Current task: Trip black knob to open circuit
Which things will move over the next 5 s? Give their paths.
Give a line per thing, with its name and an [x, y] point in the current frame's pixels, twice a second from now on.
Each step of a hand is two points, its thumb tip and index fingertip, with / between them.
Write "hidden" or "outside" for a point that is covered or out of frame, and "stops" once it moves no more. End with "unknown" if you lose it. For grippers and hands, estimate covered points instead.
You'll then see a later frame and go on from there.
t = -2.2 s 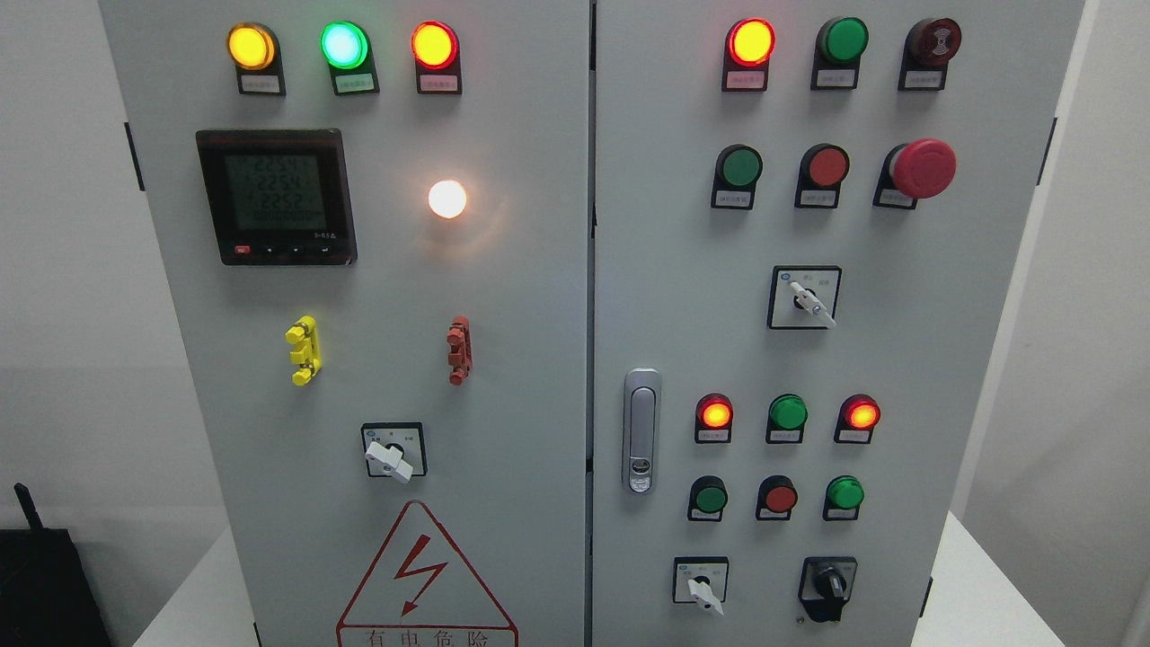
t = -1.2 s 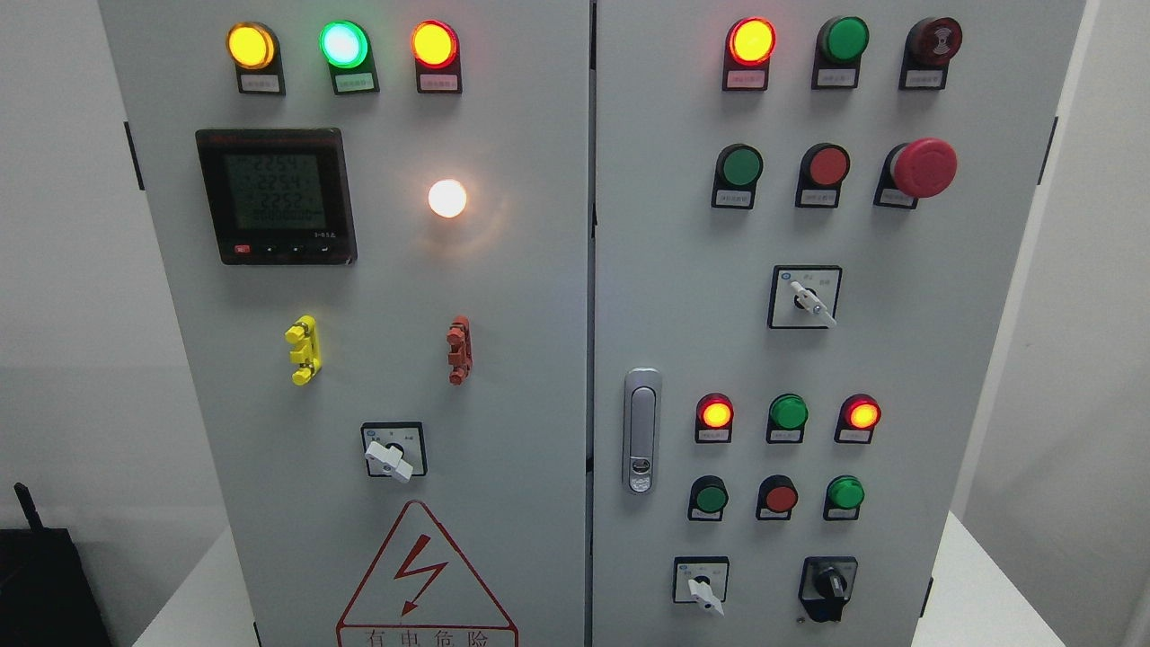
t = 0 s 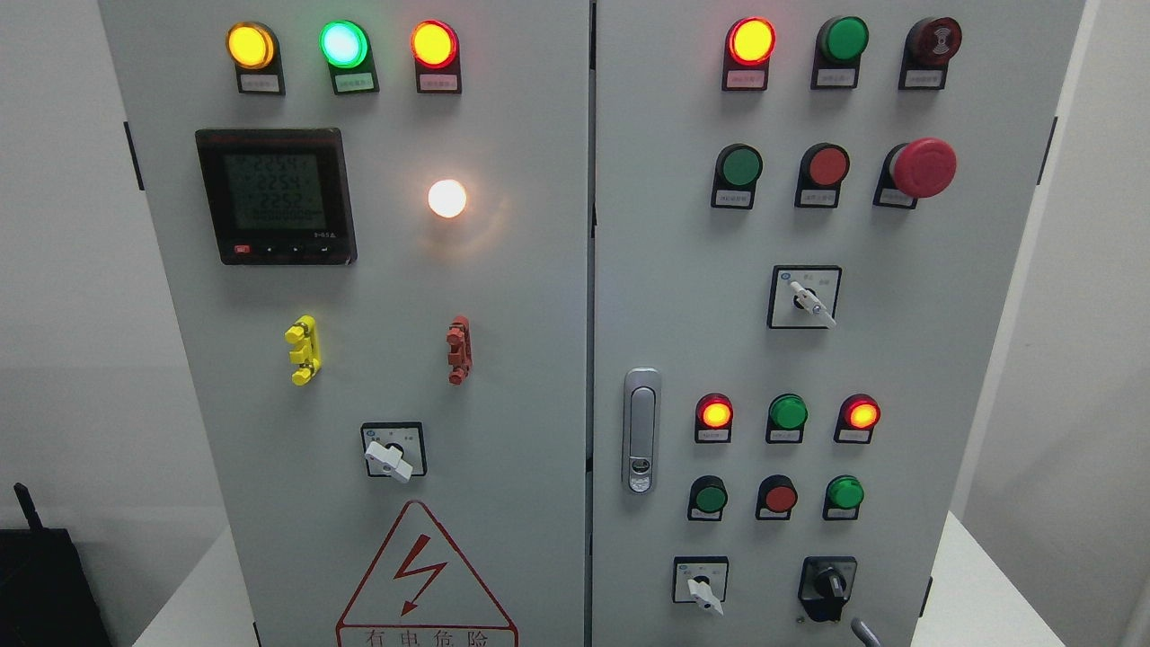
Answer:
robot hand: [839, 645]/[855, 624] [837, 645]/[854, 615] [831, 645]/[847, 609] [826, 645]/[842, 608] [822, 645]/[836, 609] [818, 645]/[833, 609] stops

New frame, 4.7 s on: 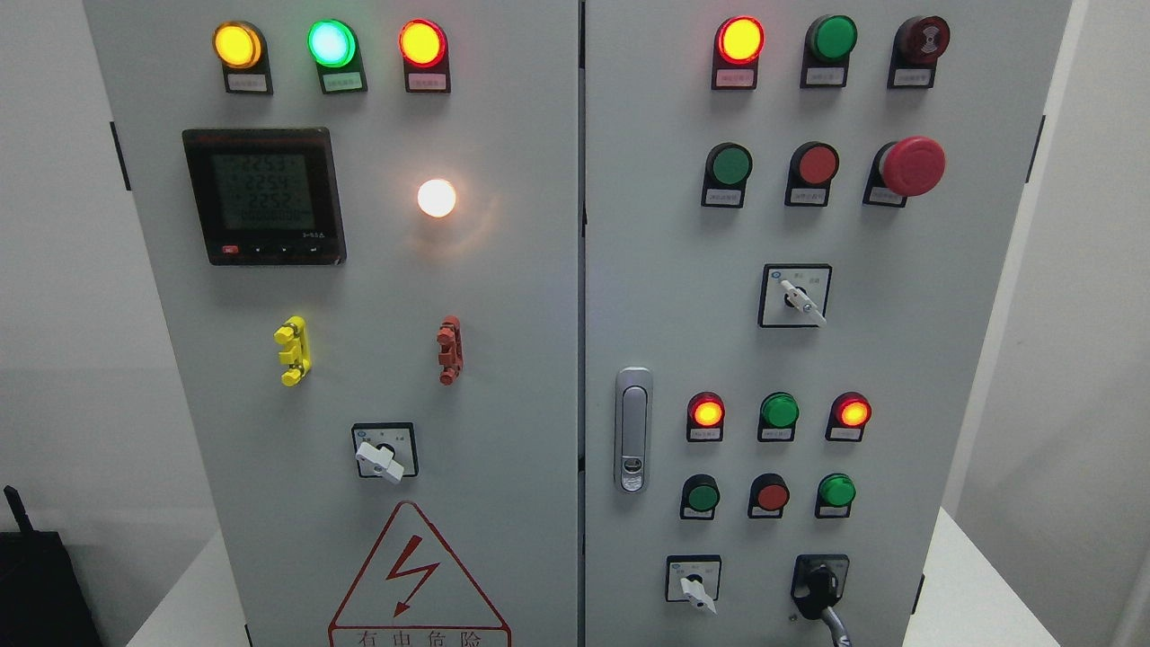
robot hand: [810, 645]/[827, 609] [809, 645]/[826, 609] [809, 645]/[825, 609] [807, 645]/[823, 611] [807, 645]/[823, 611] [813, 645]/[828, 609] [819, 645]/[834, 607] [825, 645]/[840, 605] [828, 645]/[843, 604] [837, 645]/[852, 611] [849, 645]/[865, 621]

